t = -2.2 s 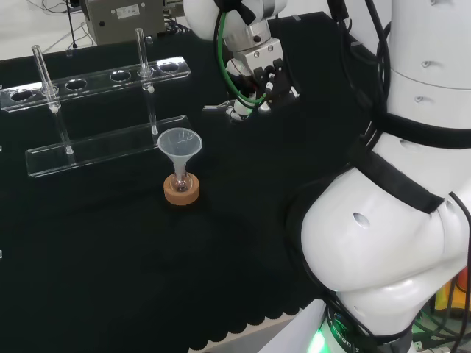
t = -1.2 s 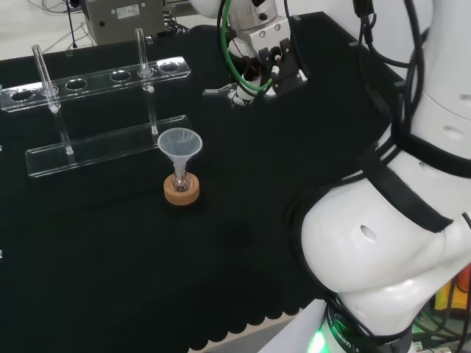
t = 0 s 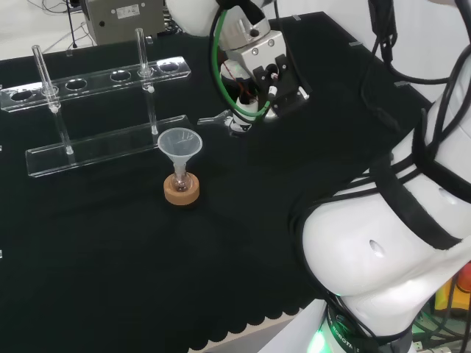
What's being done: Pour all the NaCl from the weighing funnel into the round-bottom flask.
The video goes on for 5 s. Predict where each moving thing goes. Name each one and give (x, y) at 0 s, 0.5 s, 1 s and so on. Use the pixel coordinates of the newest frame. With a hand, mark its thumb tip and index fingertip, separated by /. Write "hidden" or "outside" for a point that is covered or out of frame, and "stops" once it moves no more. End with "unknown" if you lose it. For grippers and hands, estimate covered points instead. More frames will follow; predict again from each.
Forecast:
glass weighing funnel: (223, 120) (217, 120) (215, 123) (211, 126) (204, 117) (202, 118) (202, 126) (201, 128) stops
robot hand: (233, 132)/(233, 114) (227, 132)/(226, 114) (227, 133)/(224, 115) (224, 134)/(220, 117) (219, 125)/(213, 108) (215, 126)/(210, 109) (214, 134)/(209, 117) (213, 134)/(208, 118) stops

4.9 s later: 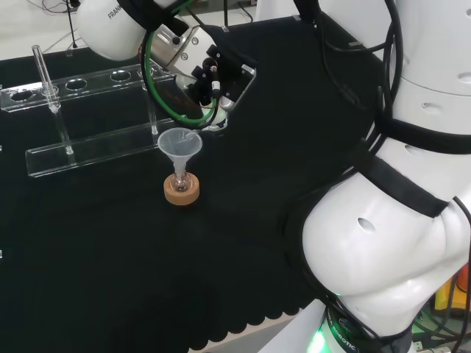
glass weighing funnel: (199, 129) (197, 130) (195, 131) (194, 131) (194, 131) (192, 131) (190, 131) (189, 131) stops
robot hand: (213, 132)/(205, 116) (212, 132)/(204, 117) (210, 132)/(202, 117) (210, 131)/(201, 116) (210, 130)/(200, 115) (207, 129)/(197, 116) (204, 129)/(194, 116) (203, 129)/(193, 115) (203, 128)/(192, 115) (202, 127)/(190, 113) (202, 125)/(188, 111)

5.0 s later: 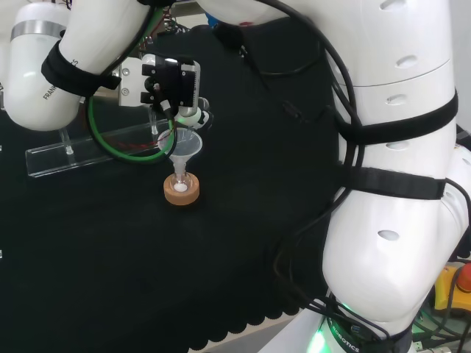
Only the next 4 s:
glass weighing funnel: (189, 127) (189, 125) (189, 124) (191, 123) (193, 118) (198, 115) (200, 114) (205, 112) (211, 111)
robot hand: (202, 125)/(188, 111) (201, 123)/(188, 109) (203, 122)/(191, 108) (205, 121)/(195, 108) (208, 119)/(199, 105) (213, 117)/(205, 102) (214, 118)/(207, 103) (219, 119)/(213, 103) (225, 120)/(220, 103)

